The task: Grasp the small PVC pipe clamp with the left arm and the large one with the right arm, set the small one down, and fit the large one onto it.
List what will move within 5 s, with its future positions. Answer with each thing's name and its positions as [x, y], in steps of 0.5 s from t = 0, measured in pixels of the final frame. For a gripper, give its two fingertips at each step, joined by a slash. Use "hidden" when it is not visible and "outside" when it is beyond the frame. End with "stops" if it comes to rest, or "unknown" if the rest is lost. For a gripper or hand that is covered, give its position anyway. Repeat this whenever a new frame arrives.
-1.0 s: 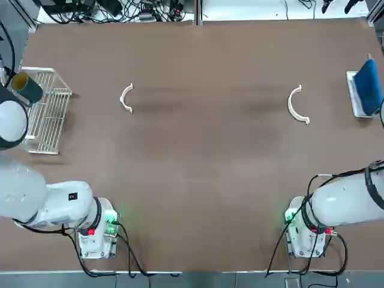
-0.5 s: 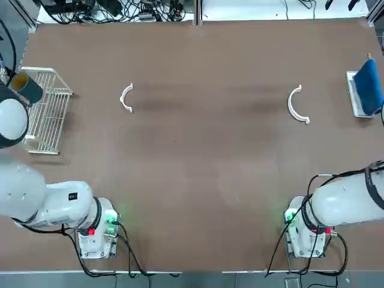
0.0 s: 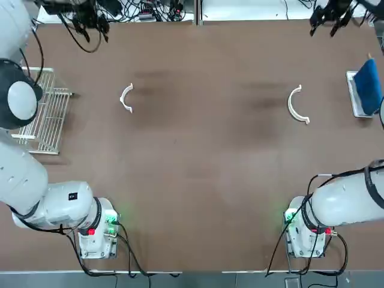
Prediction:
small white pipe clamp: [126, 98] [126, 98] [126, 98] [126, 98] [125, 96] [145, 73] [181, 86] [204, 96] [210, 100] [213, 103] [213, 103]
large white pipe clamp: [297, 105] [297, 105] [297, 105] [297, 105] [301, 104] [299, 104] [303, 88] [298, 72] [280, 57] [262, 55] [240, 72]
left gripper: [89, 42]/[107, 42] [107, 79]/[122, 80] [113, 92]/[125, 92] [119, 101]/[126, 101] [118, 97]/[123, 97] [137, 74]/[143, 73] [173, 89]/[179, 88] [197, 99]/[203, 98] [203, 102]/[209, 101] [206, 104]/[212, 103] outside
right gripper: [311, 35]/[332, 36] [293, 79]/[310, 79] [289, 92]/[301, 93] [287, 103]/[294, 104] [290, 103]/[295, 104] [289, 104]/[294, 104] [291, 87]/[297, 87] [286, 69]/[292, 69] [269, 51]/[275, 51] [250, 48]/[256, 47] [229, 65]/[235, 65]

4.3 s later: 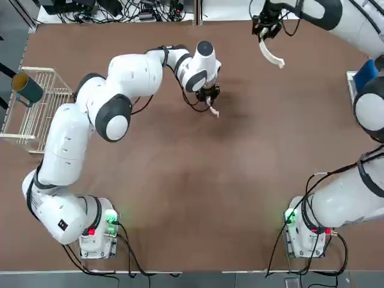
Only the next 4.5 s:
large white pipe clamp: [270, 48] [249, 65] [228, 82] [206, 100] [206, 103] stops
right gripper: [259, 41]/[265, 40] [238, 58]/[244, 58] [217, 75]/[223, 75] [196, 92]/[202, 92] [196, 96]/[202, 97] [197, 96]/[203, 97] [197, 94]/[206, 95] [224, 64]/[237, 65] [251, 33]/[269, 35] [267, 14]/[287, 17]

